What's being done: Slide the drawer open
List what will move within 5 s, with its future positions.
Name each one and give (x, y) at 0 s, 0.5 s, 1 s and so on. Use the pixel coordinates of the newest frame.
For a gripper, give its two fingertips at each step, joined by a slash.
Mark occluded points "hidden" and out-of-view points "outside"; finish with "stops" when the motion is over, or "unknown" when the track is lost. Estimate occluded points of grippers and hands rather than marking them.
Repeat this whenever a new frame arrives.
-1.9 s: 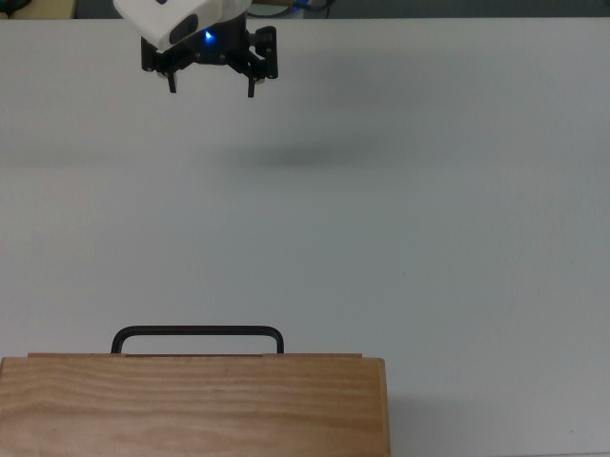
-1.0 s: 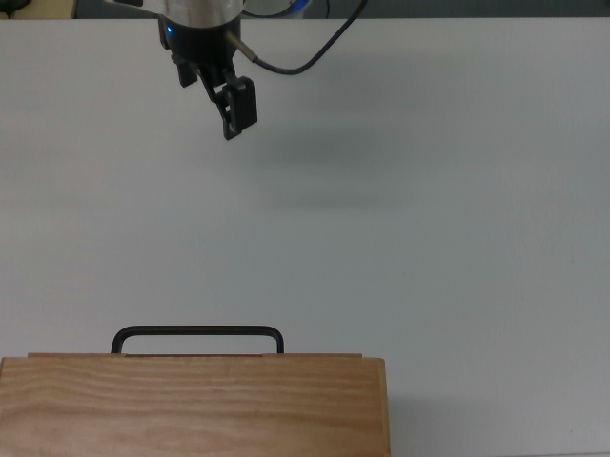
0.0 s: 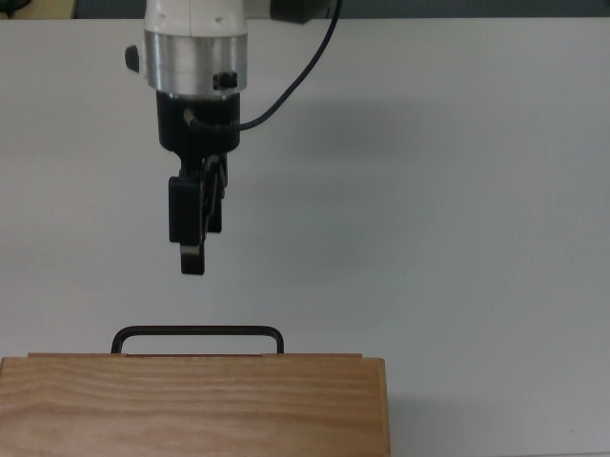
wooden drawer with black handle: (191, 453) (191, 453) (191, 453) (192, 450) (194, 437) (204, 398) (208, 365) (212, 324) (217, 276) (221, 251) (220, 248)
gripper: (205, 233)/(186, 270) (204, 300)/(180, 327) (198, 334)/(185, 346) (191, 340)/(187, 344) (195, 322)/(191, 326) (210, 280)/(207, 283) (228, 245)/(226, 250) (224, 217)/(222, 223) (222, 170)/(220, 178) (221, 133)/(219, 141) (218, 100)/(216, 109)

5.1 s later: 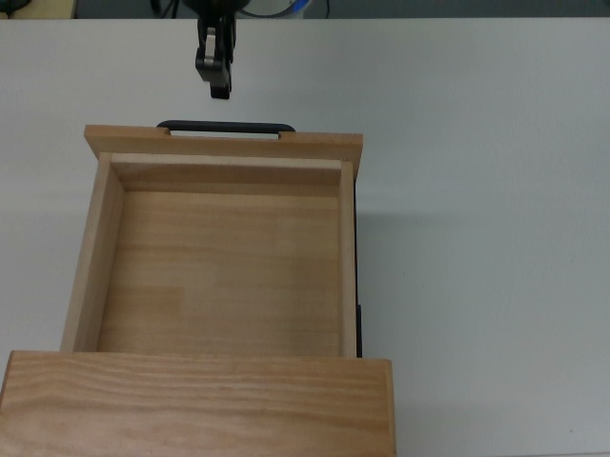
gripper: (218, 91)/(216, 98) (218, 64)/(215, 85) (212, 25)/(240, 73) (197, 31)/(255, 64) (190, 42)/(258, 57) (190, 49)/(259, 62) (189, 52)/(260, 58) (189, 48)/(259, 54) (183, 44)/(255, 51) stops

